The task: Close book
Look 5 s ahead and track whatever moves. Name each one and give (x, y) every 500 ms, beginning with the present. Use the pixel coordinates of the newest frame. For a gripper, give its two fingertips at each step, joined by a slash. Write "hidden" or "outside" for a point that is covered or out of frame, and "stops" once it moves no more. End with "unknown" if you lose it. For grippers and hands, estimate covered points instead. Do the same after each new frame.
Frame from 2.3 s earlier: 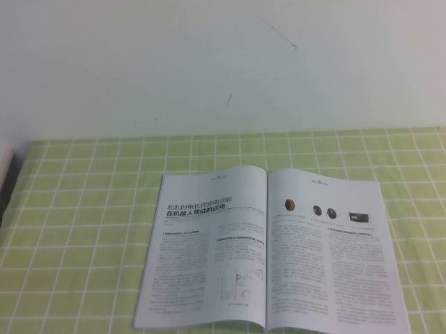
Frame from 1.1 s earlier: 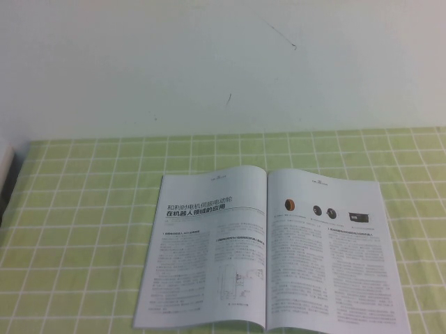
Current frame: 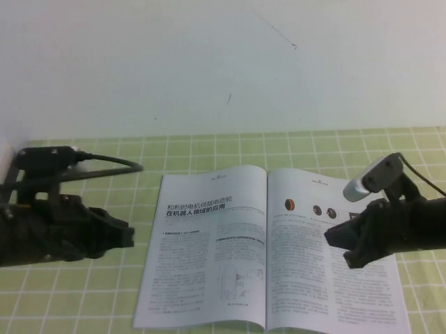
white magazine: (270, 250) (272, 252) (272, 252) (272, 251) (272, 251) (300, 252) (322, 247) (326, 242) (328, 253) stops
left gripper: (133, 230)/(133, 244) (170, 219)/(170, 230) (176, 230)/(176, 239) (174, 229)/(174, 239) (175, 228)/(175, 238) (236, 252)/(236, 262) (301, 224)/(300, 236) (342, 203)/(338, 219) (379, 176)/(363, 193) (248, 173)/(235, 189) (121, 197)/(118, 256)
right gripper: (325, 234)/(329, 243) (298, 249)/(301, 257) (298, 249)/(301, 257) (298, 249)/(301, 257) (298, 249)/(301, 257) (298, 249)/(301, 257) (298, 246)/(302, 255) (321, 226)/(324, 234) (386, 163)/(389, 173) outside outside

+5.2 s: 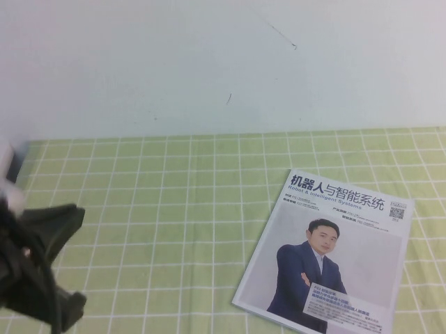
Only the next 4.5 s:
left gripper: (82, 212)/(84, 301) (54, 244)/(54, 313) (25, 275)/(25, 326) (8, 294)/(7, 333) outside outside outside outside outside outside

